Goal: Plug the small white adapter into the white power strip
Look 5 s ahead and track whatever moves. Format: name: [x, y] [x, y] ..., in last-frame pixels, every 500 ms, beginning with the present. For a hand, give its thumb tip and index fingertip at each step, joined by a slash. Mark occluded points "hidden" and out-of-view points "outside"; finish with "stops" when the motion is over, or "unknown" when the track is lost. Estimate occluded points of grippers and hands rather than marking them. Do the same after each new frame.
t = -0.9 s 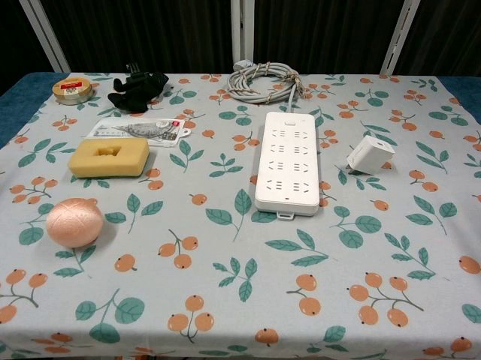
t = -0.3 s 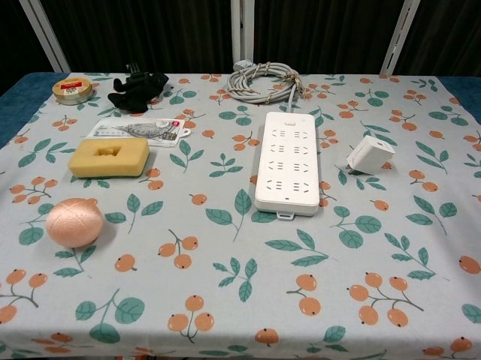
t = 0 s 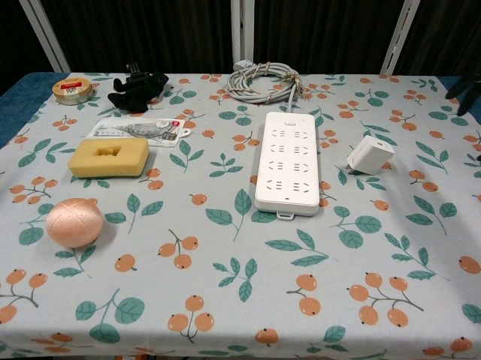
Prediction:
small white adapter: [371, 155] [371, 155] [370, 155] [360, 127] [336, 106] [295, 112] [294, 116] [290, 119] [292, 121] stops
five-fingered robot hand: [477, 158]/[459, 114] [399, 162]/[394, 140] [374, 160]/[368, 138] [365, 133]/[362, 110] [339, 111]/[331, 88] [295, 116]/[286, 94] [295, 121]/[286, 98] [291, 124]/[283, 102] [294, 126]/[286, 103] [301, 128]/[286, 101] [305, 98]/[294, 77]

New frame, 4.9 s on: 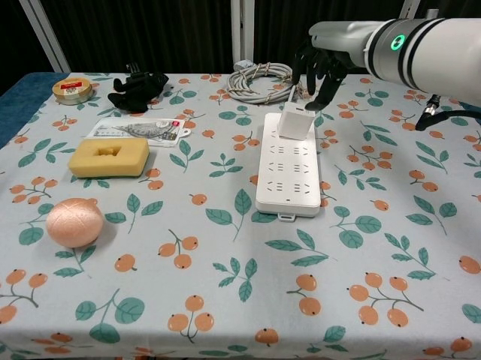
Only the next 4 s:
five-fingered robot hand: [307, 107]/[295, 83] [297, 62]/[287, 53] [275, 77]/[266, 71] [265, 88]/[255, 83] [259, 89]/[249, 84] [252, 90]/[243, 85] [259, 79]/[249, 75] [282, 54]/[271, 49] outside

